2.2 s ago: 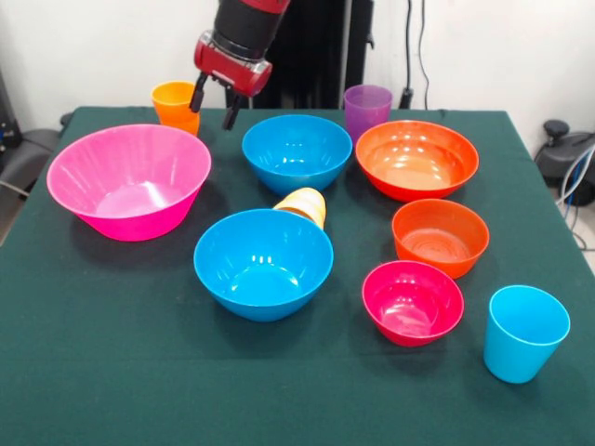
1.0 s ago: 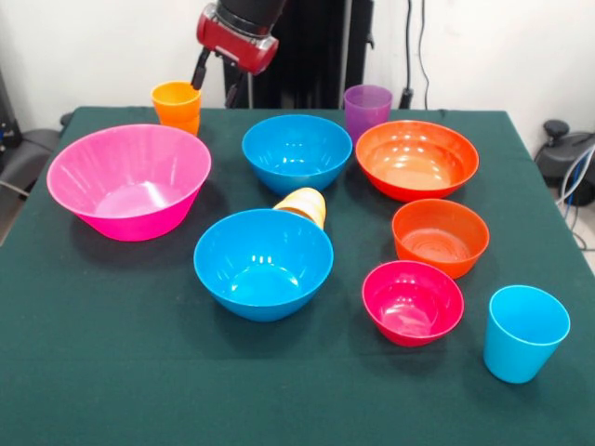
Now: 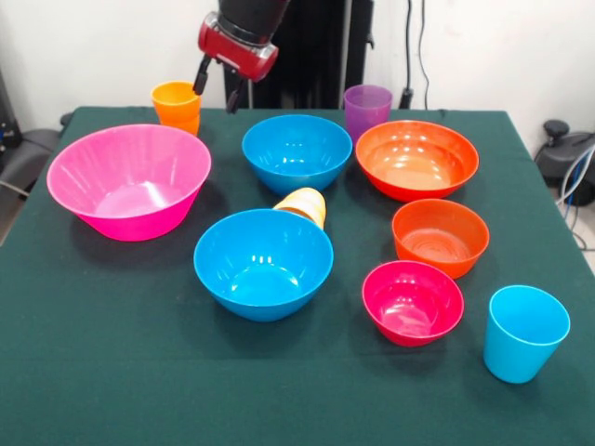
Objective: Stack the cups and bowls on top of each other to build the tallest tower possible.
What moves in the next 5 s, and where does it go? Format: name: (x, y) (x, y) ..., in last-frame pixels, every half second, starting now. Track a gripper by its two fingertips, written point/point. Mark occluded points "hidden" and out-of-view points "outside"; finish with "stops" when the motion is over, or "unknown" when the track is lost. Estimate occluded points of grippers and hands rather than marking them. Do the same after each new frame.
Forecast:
gripper: (228, 111)/(204, 97) (229, 114)/(206, 100) (227, 114)/(203, 101) (224, 111)/(199, 97) (194, 100)/(170, 86) (172, 93)/(149, 78) (178, 95)/(155, 81) (185, 102)/(162, 89) (187, 110)/(164, 97) stops

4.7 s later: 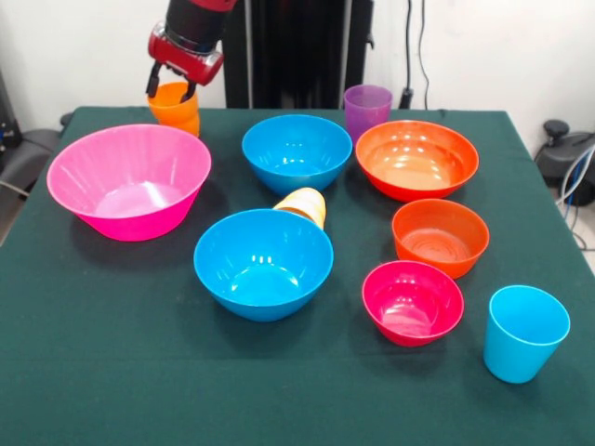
orange cup: (175, 111) (179, 112) (183, 112) (184, 112) (182, 112) (178, 110) (180, 109) (188, 118) stops
gripper: (180, 112)/(157, 99) (186, 112)/(163, 100) (192, 113)/(168, 100) (181, 100)/(156, 86) (171, 97)/(147, 83) (174, 110)/(150, 96) (182, 124)/(159, 112) (189, 126)/(166, 114) (189, 126)/(166, 114) (188, 126)/(164, 114) (179, 124)/(155, 111)

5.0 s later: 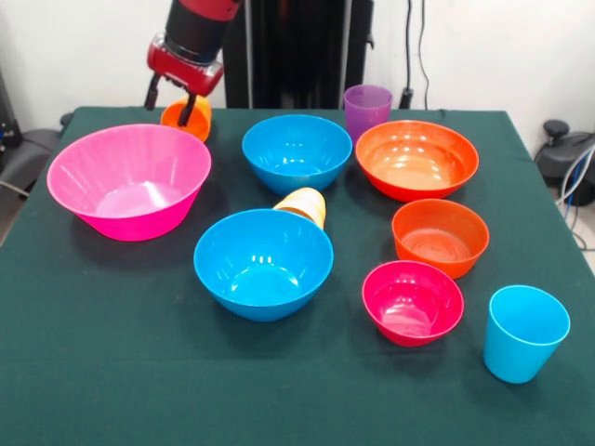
blue bowl: (297, 154) (297, 154) (297, 154) (297, 154) (301, 156) (319, 162) stops
wide orange bowl: (416, 161) (416, 161) (416, 161) (416, 161) (420, 161) (432, 162) stops
gripper: (181, 124)/(158, 112) (153, 100)/(131, 85) (162, 83)/(142, 69) (196, 98)/(174, 84) (266, 121)/(243, 110) (330, 105)/(311, 91) (317, 54)/(302, 35) (297, 41)/(285, 22) (325, 74)/(311, 57) (352, 84)/(336, 69) (362, 82)/(346, 68)

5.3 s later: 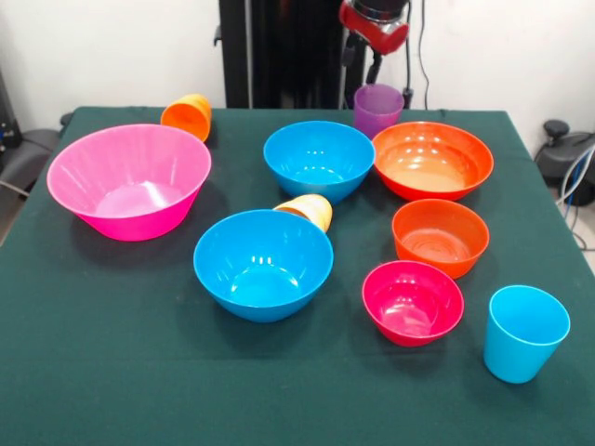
purple cup: (377, 112) (380, 111) (376, 111) (376, 111) (375, 111) (375, 111) (375, 110) (375, 111) (380, 111) (384, 72) (405, 47)
gripper: (367, 81)/(350, 68) (380, 78)/(361, 65) (376, 81)/(358, 67) (375, 82)/(357, 69) (375, 84)/(357, 70) (373, 98)/(355, 85) (370, 114)/(352, 102) (364, 116)/(359, 113) (361, 111)/(361, 111) (367, 71)/(367, 71) (388, 34)/(388, 34)

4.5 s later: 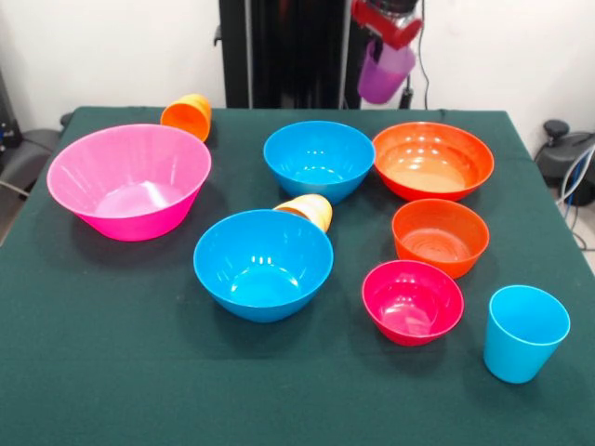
purple cup: (384, 72) (405, 47) (402, 72) (388, 131) (401, 171) (433, 178) (448, 178) (415, 167) (384, 161) (378, 169) (412, 165)
small orange bowl: (440, 238) (440, 238) (440, 238) (440, 238) (428, 229) (412, 224) (405, 219) (419, 230) (436, 243) (442, 248) (442, 249)
gripper: (367, 71)/(367, 71) (388, 34)/(388, 34) (387, 61)/(387, 61) (363, 134)/(363, 134) (378, 178)/(378, 178) (416, 180)/(416, 180) (431, 178)/(431, 178) (397, 172)/(397, 172) (358, 154)/(358, 154) (347, 169)/(347, 169) (383, 168)/(383, 168)

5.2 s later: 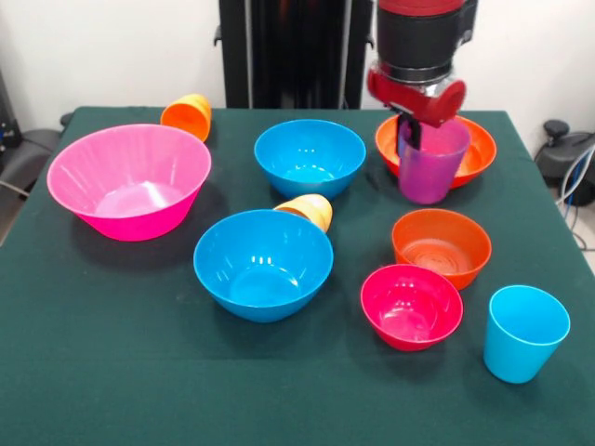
purple cup: (431, 160) (412, 173) (367, 210) (368, 223) (395, 222) (430, 201) (468, 177) (461, 183) (440, 193) (432, 191) (421, 172)
small orange bowl: (442, 249) (431, 240) (406, 222) (401, 221) (415, 224) (427, 233) (428, 248) (427, 250) stops
gripper: (406, 161)/(406, 161) (400, 166)/(400, 166) (349, 215)/(349, 215) (349, 227)/(349, 227) (386, 224)/(386, 224) (422, 196)/(422, 196) (454, 175)/(454, 175) (446, 183)/(446, 183) (420, 194)/(420, 194) (412, 197)/(412, 197) (404, 173)/(404, 173)

